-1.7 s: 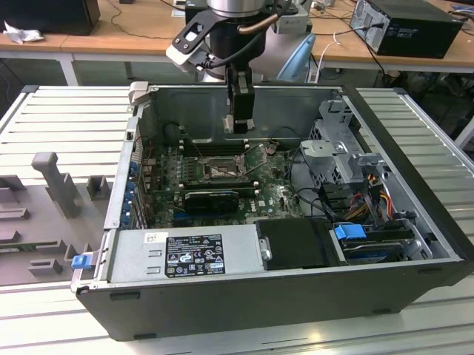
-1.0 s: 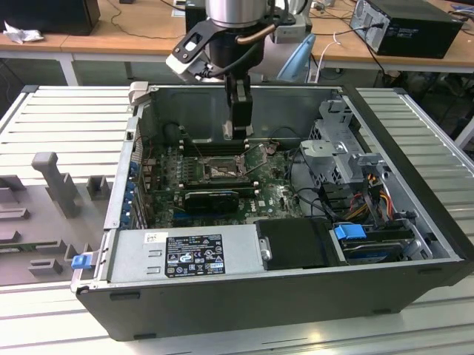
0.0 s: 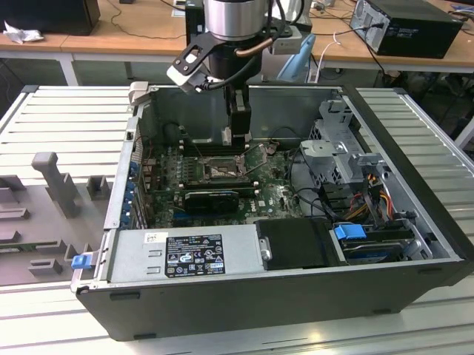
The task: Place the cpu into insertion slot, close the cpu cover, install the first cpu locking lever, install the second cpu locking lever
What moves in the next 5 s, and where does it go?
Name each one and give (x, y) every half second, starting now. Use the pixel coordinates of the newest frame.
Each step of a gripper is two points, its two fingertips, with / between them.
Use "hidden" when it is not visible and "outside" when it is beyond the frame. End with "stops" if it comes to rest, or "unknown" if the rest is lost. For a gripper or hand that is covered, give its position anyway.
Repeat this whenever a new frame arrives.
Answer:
square silver CPU: (236, 137) (236, 138) (236, 139) (236, 140) (236, 140) (236, 141) (236, 142) (236, 144) (234, 149) (233, 153) (232, 155)
gripper: (237, 146)/(235, 130) (237, 147)/(235, 131) (237, 148)/(235, 131) (237, 148)/(235, 132) (237, 149)/(235, 133) (237, 150)/(235, 134) (237, 151)/(234, 134) (237, 153)/(234, 137) (235, 162)/(233, 146) (233, 163)/(231, 147) (232, 165)/(229, 149)

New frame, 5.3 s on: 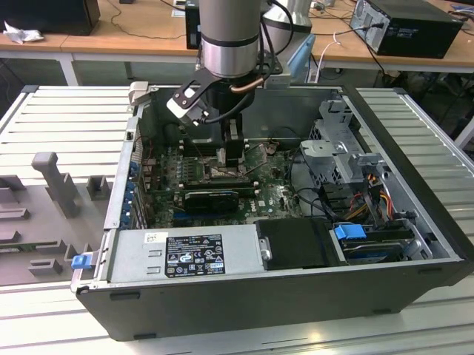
square silver CPU: (231, 156) (230, 158) (230, 160) (230, 162) (229, 161) (228, 161) (225, 161) (225, 162) (224, 164) stops
gripper: (231, 167)/(229, 150) (231, 168)/(229, 152) (231, 170)/(229, 154) (231, 171)/(229, 155) (230, 169)/(228, 154) (229, 169)/(227, 154) (225, 170)/(223, 155) (224, 171)/(223, 156) (224, 173)/(222, 159) (223, 176)/(222, 161) (223, 177)/(221, 162)

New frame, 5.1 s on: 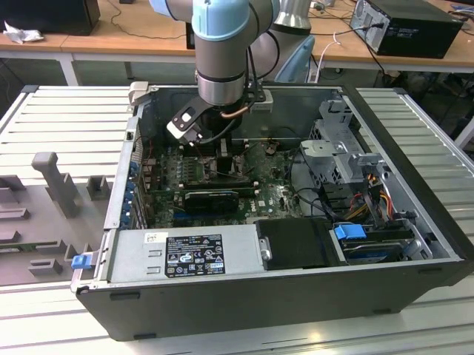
gripper: (223, 177)/(221, 162) (223, 177)/(221, 162) (223, 178)/(221, 161) (223, 173)/(222, 161) (222, 166)/(222, 165) (223, 165)/(223, 165) stops

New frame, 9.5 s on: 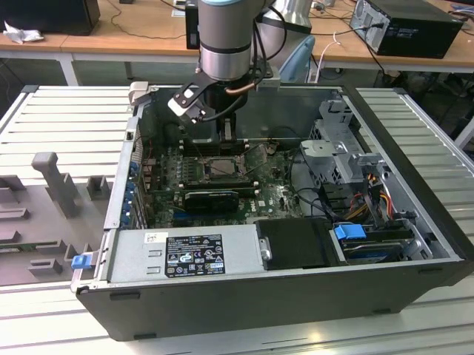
gripper: (225, 155)/(225, 155) (226, 155)/(225, 154) (226, 154)/(226, 154) (226, 153)/(226, 153) (226, 152)/(226, 152) (226, 150)/(226, 150) (226, 148)/(226, 147) (237, 147)/(237, 147) (248, 147)/(248, 147) (260, 147)/(260, 147) (273, 150)/(273, 150)

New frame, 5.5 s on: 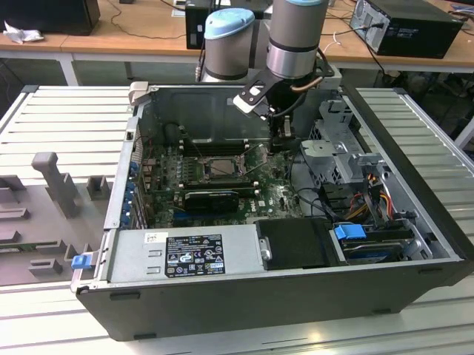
gripper: (274, 153)/(274, 153) (271, 154)/(271, 153) (271, 154)/(271, 153) (269, 154)/(268, 153) (267, 154)/(267, 153) stops

